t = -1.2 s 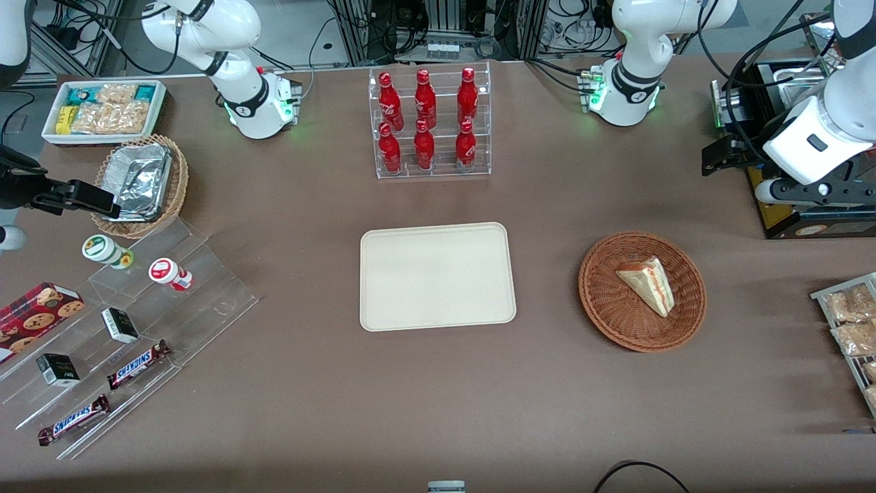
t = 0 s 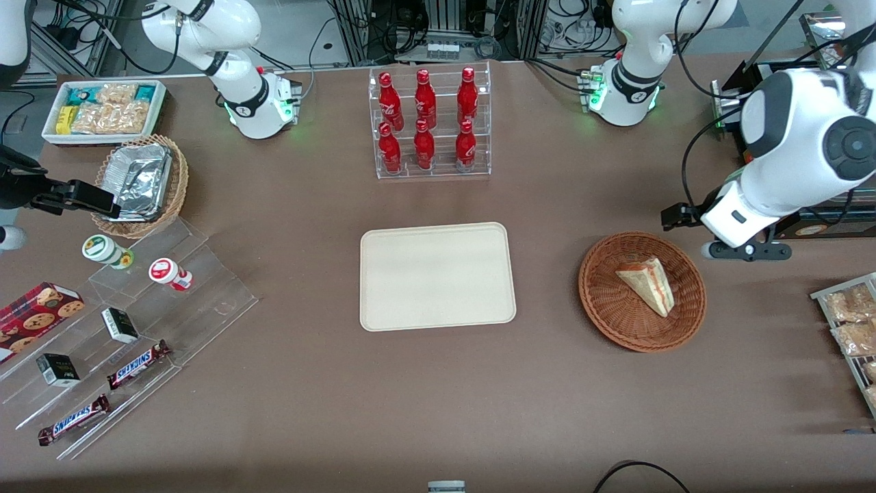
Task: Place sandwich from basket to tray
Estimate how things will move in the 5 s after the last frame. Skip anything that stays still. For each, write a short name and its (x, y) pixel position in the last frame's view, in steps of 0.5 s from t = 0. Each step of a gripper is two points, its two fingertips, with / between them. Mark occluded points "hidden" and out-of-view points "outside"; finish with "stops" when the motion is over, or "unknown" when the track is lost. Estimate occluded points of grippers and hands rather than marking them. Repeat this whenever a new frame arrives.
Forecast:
triangular sandwich: (649, 283) (649, 283) (649, 283) (649, 283) (649, 282) (649, 281) (625, 283) (558, 289) (485, 289) (454, 283) (437, 280)
gripper: (667, 226)/(713, 227) (653, 247)/(694, 245) (647, 268)/(681, 253) (643, 281)/(669, 259) (637, 286)/(662, 264) (642, 278)/(652, 269) (637, 266)/(644, 264) (556, 265)/(563, 265) (484, 269)/(491, 268) (440, 264)/(447, 263) (432, 263)/(438, 262)

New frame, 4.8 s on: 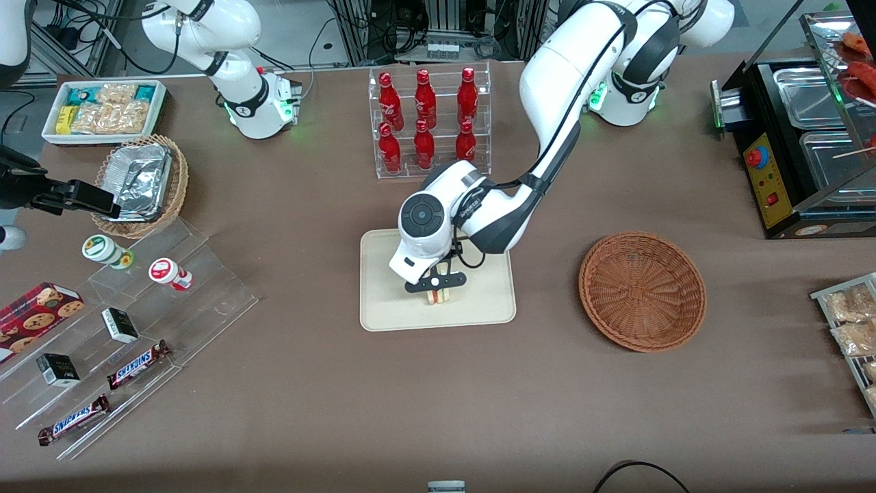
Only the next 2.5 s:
gripper: (432, 261)/(438, 260) (433, 267)/(439, 266) (425, 269)/(446, 265) (414, 272)/(451, 264) (433, 273)/(473, 264) (504, 281)/(548, 274)

